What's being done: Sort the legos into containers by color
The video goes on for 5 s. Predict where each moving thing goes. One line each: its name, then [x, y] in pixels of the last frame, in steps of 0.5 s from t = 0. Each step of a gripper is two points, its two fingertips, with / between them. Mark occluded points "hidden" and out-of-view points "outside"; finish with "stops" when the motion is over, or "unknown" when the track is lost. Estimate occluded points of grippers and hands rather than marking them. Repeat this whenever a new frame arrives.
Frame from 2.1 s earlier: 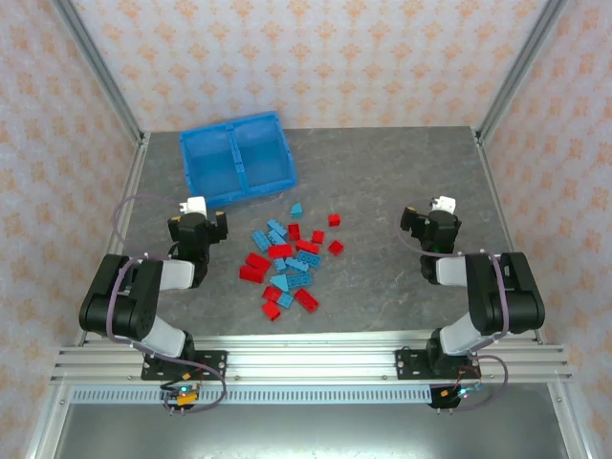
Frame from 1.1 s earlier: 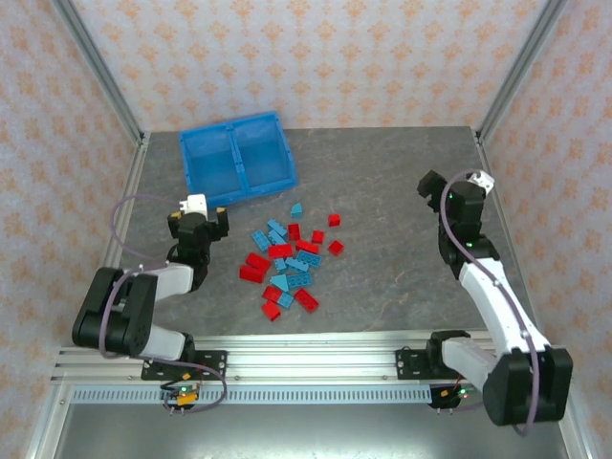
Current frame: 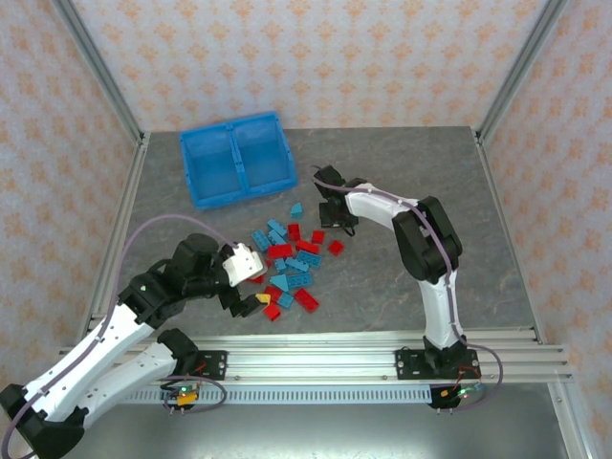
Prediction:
robot's left gripper: [253, 259]/[268, 295] [237, 248]/[257, 286] [213, 237]/[241, 269] [210, 237]/[239, 268] [199, 231]/[233, 256] [178, 219]/[216, 209] [234, 254]/[254, 238] [248, 249]/[265, 235] [248, 249]/[260, 241] [229, 237]/[238, 232] [202, 157]/[213, 153]
robot's right gripper: [330, 222]/[342, 221] [308, 195]/[318, 194] [261, 151]/[271, 150] [262, 166]/[277, 164] [274, 160]/[293, 158] [314, 247]/[336, 245] [325, 246]/[353, 247] [330, 243]/[360, 247] [334, 241]/[364, 245] [324, 228]/[356, 234] [331, 226]/[363, 234]

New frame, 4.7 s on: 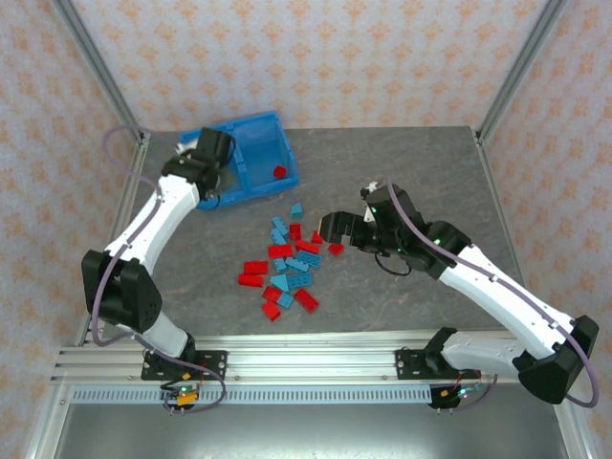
short red brick: [295, 231] [295, 231] [295, 231] [295, 231] [295, 231] [296, 235] hidden hidden hidden hidden [271, 177]
robot's left gripper: [209, 187]/[219, 182] [205, 168]/[215, 165] [206, 174]/[221, 168] [209, 155]/[230, 151] [251, 242]/[273, 272] [250, 246]/[269, 280] [252, 239]/[272, 273] [230, 221]/[260, 248] [215, 225]/[252, 234] [215, 233]/[252, 234] [255, 229]/[289, 222]
robot's right gripper: [324, 227]/[356, 234] [339, 224]/[372, 234] [348, 223]/[379, 236] [317, 211]/[352, 220] [282, 218]/[307, 221] [290, 228]/[302, 229] [299, 228]/[309, 228] [279, 160]/[289, 159] [264, 163]/[275, 161] [258, 162]/[275, 159] [316, 188]/[349, 182]

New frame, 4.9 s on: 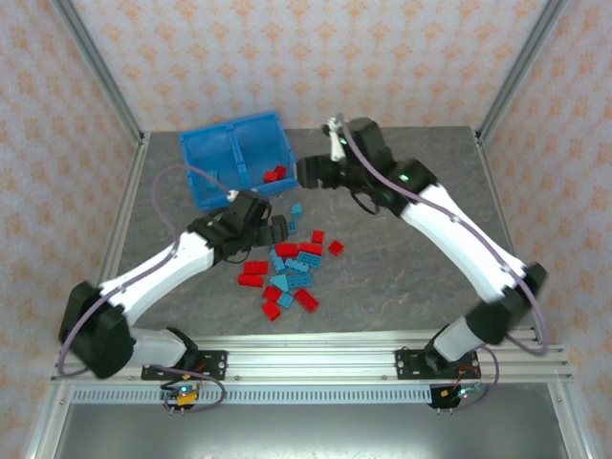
blue rectangular brick: [285, 229] hidden hidden hidden hidden [228, 183] stops
robot's left gripper: [245, 233]/[279, 227] [270, 224]/[302, 221] [272, 229]/[293, 228] [255, 202]/[274, 199] [209, 156]/[226, 150] [205, 169]/[226, 159] [204, 158]/[227, 146] [267, 186]/[294, 182] [282, 214]/[306, 211] [288, 213]/[299, 212] [267, 169]/[277, 168]
robot's right gripper: [301, 169]/[331, 163] [334, 228]/[369, 225] [340, 225]/[375, 225] [344, 225]/[379, 227] [346, 226]/[380, 230] [350, 224]/[384, 230] [346, 223]/[380, 230] [335, 225]/[368, 231] [343, 226]/[377, 233] stops

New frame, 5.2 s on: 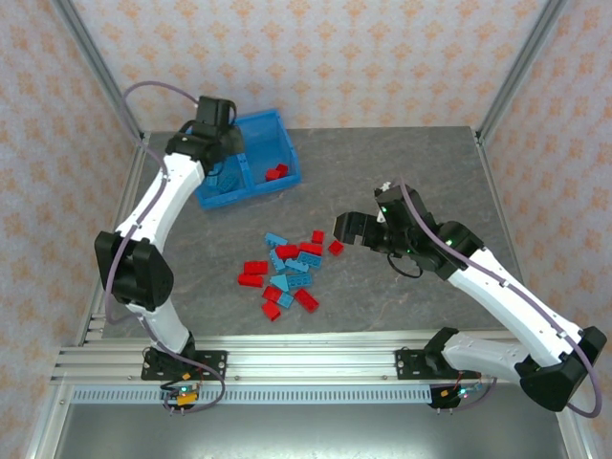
small red square brick: [336, 248] [336, 248] [336, 248] [336, 248] [336, 248] [336, 248] hidden hidden [260, 175] [263, 179] [264, 181]
robot's left gripper: [224, 141]/[235, 139] [210, 164]/[220, 162] [208, 164]/[223, 158] [232, 144]/[254, 149] [251, 229]/[263, 268] [254, 236]/[262, 276] [249, 229]/[261, 270] [224, 212]/[255, 240] [211, 215]/[247, 226] [203, 223]/[240, 223] [222, 273]/[257, 266]
robot's right gripper: [340, 227]/[373, 234] [342, 226]/[375, 233] [343, 226]/[376, 233] [337, 230]/[371, 240] [328, 235]/[349, 247] [332, 244]/[343, 251] [323, 213]/[332, 217] [261, 152]/[271, 153] [258, 161]/[269, 161] [255, 158]/[271, 159] [308, 190]/[337, 185]

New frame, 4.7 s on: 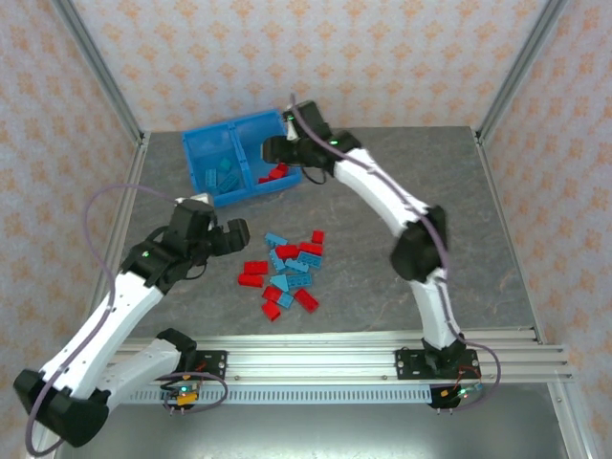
long red brick: [251, 280] [251, 280] [251, 280] hidden hidden [274, 156] [265, 151] [253, 145] stops
robot's left gripper: [205, 237]/[241, 229] [226, 277]/[260, 274] [240, 279]/[263, 279] [242, 251]/[264, 250] [247, 147]/[268, 145] [260, 146]/[280, 144] [259, 150]/[284, 145] [242, 147]/[277, 158] [240, 227]/[260, 262] [244, 235]/[262, 271] [246, 234]/[264, 269]
robot's right gripper: [266, 154]/[285, 155] [319, 220]/[349, 214] [323, 229]/[355, 224] [318, 226]/[348, 224] [327, 219]/[357, 219] [335, 219]/[365, 221] [331, 219]/[362, 222] [313, 245]/[343, 242] [299, 240]/[332, 246] [301, 244]/[324, 252] [304, 248]/[325, 255]

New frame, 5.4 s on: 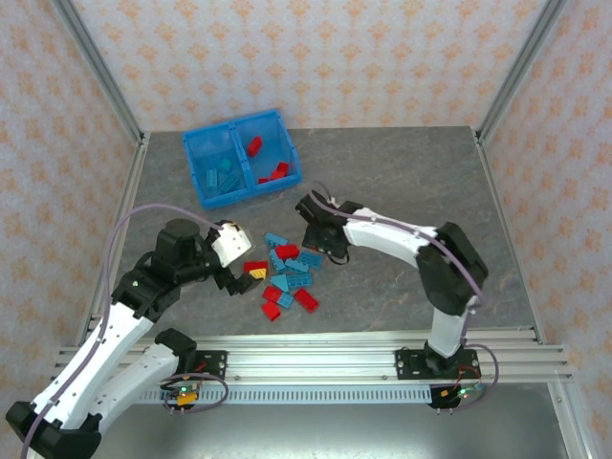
long red brick: [313, 244] hidden hidden hidden [259, 155] [259, 155] [259, 155] [259, 155] [259, 155] [259, 155] hidden
wide red brick: [255, 268] [255, 268] [255, 268] [255, 268] [255, 268] hidden hidden hidden hidden hidden [274, 150]
robot's left gripper: [245, 233]/[264, 269] [228, 215]/[258, 242] [196, 231]/[234, 234] [202, 238]/[239, 236] [226, 261]/[259, 255] [238, 274]/[270, 270] [240, 272]/[260, 270] [225, 181]/[246, 177] [259, 146]/[277, 144] [261, 151]/[285, 148] [270, 147]/[300, 160]
robot's right gripper: [313, 242]/[332, 248] [267, 155]/[286, 163] [258, 161]/[273, 169] [252, 155]/[272, 166] [277, 163]/[306, 169] [311, 225]/[342, 228] [310, 224]/[340, 227] [310, 223]/[338, 227] [324, 224]/[352, 231] [327, 220]/[355, 228] [316, 223]/[347, 231]

